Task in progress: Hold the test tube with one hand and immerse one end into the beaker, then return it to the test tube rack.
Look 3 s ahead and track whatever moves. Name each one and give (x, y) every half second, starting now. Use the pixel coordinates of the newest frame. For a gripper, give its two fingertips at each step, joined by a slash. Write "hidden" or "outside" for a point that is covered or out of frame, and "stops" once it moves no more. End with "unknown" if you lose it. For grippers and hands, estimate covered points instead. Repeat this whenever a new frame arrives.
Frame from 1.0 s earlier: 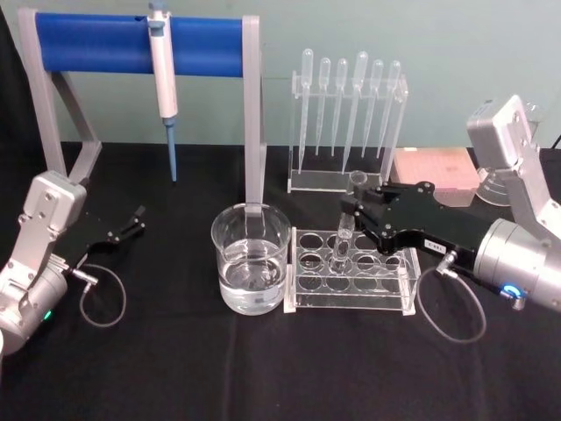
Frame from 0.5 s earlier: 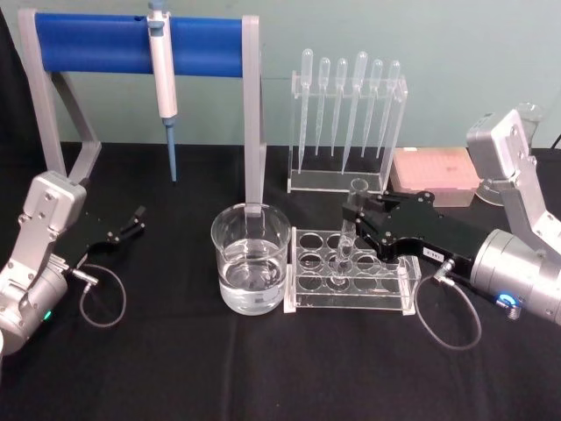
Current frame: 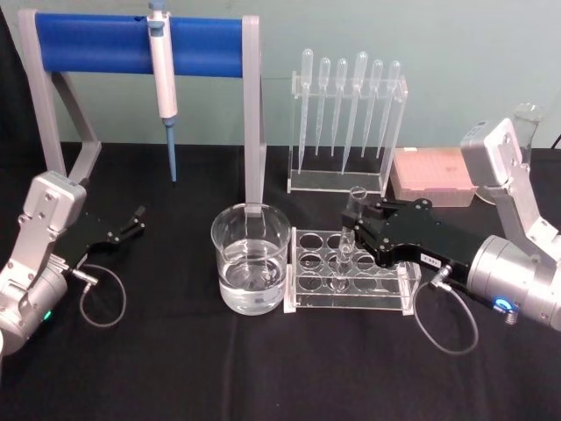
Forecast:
clear glass test tube: (348, 239) (348, 245) (348, 252) stops
robot's right gripper: (348, 221)/(357, 212) (347, 222)/(356, 213) (335, 226)/(361, 200) (352, 178)/(401, 141) (418, 146)/(478, 129) (427, 164)/(486, 151) (425, 167)/(484, 154)

